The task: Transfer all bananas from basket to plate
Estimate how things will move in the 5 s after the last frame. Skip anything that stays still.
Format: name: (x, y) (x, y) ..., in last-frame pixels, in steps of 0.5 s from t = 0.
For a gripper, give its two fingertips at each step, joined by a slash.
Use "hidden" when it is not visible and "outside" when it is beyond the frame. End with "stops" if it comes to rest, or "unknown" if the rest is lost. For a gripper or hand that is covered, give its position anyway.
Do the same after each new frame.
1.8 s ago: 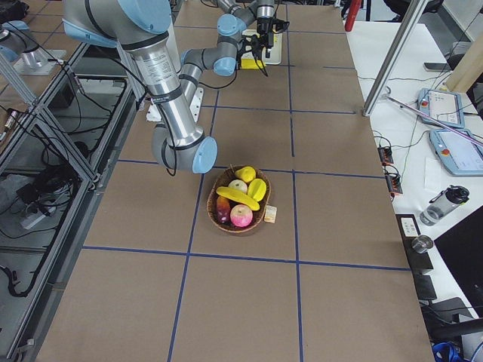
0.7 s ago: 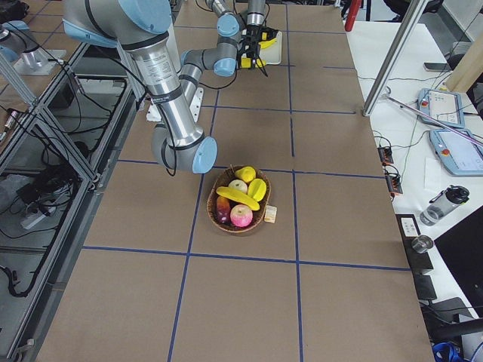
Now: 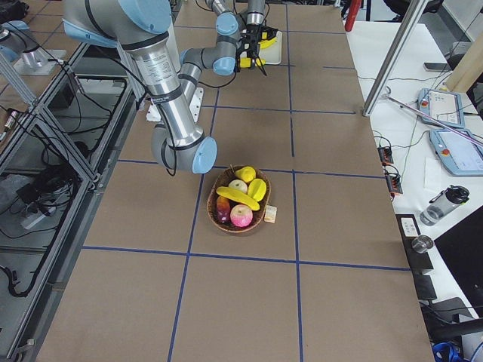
yellow banana: (250, 62) (255, 51) (261, 41) (262, 38) stops
yellow banana: (239, 197) (239, 197) (239, 197) (239, 197) (239, 197) (239, 197) (239, 197) (239, 197) (239, 197) (239, 197) (246, 182)
robot's left gripper: (254, 69)/(256, 68) (270, 58)/(271, 58) (267, 47)/(268, 49) (266, 45)/(268, 49) (266, 41)/(270, 47) (267, 39)/(270, 43) stops
robot's right gripper: (238, 49)/(239, 68) (242, 57)/(242, 75) (246, 63)/(245, 81) (247, 63)/(247, 82) (249, 65)/(248, 83) (250, 92)/(248, 111) (238, 134)/(235, 152) (232, 166)/(227, 185) (233, 182)/(227, 201) (233, 189)/(228, 203) (236, 185)/(233, 194)

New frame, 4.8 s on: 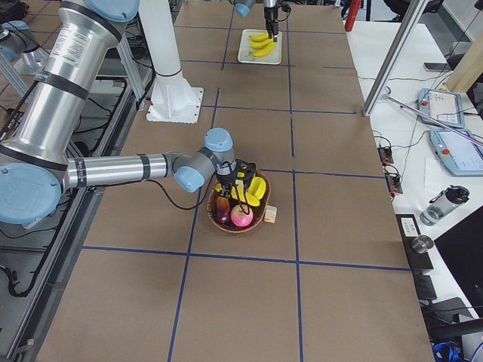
yellow banana: (239, 197) (258, 159) (278, 122) (276, 96) (266, 74) (265, 73) (264, 72) (264, 72) (266, 71) (269, 67) (268, 58)
robot's left gripper: (269, 40)/(274, 43) (269, 40)/(274, 43) (271, 42)/(276, 45) (273, 49)/(280, 49) (266, 61)/(273, 58) (264, 70)/(271, 67) (261, 76)/(268, 73) (263, 78)/(265, 77) (264, 78)/(266, 77) (271, 70)/(273, 71) (271, 54)/(273, 55)
robot's right gripper: (233, 188)/(230, 197) (245, 172)/(242, 182) (272, 117)/(271, 127) (267, 82)/(266, 90) (257, 70)/(257, 78) (255, 68)/(255, 76) (255, 68)/(254, 76) (255, 67)/(254, 76) (254, 60)/(254, 79) stops

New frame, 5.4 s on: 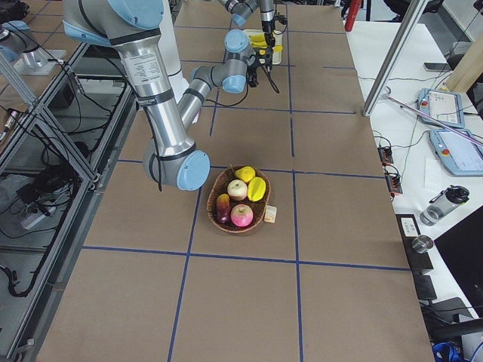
robot's left gripper: (269, 52)/(270, 54) (269, 52)/(271, 53) (268, 48)/(273, 53) (273, 38)/(277, 42) (283, 12)/(284, 18) outside outside stops
robot's right gripper: (257, 64)/(257, 83) (263, 82)/(263, 101) (274, 102)/(275, 121) (286, 135)/(290, 154) (292, 177)/(300, 199) (286, 207)/(293, 232) (280, 221)/(285, 246) (274, 234)/(276, 261) (273, 235)/(273, 263) (272, 232)/(270, 260) (270, 235)/(267, 263)

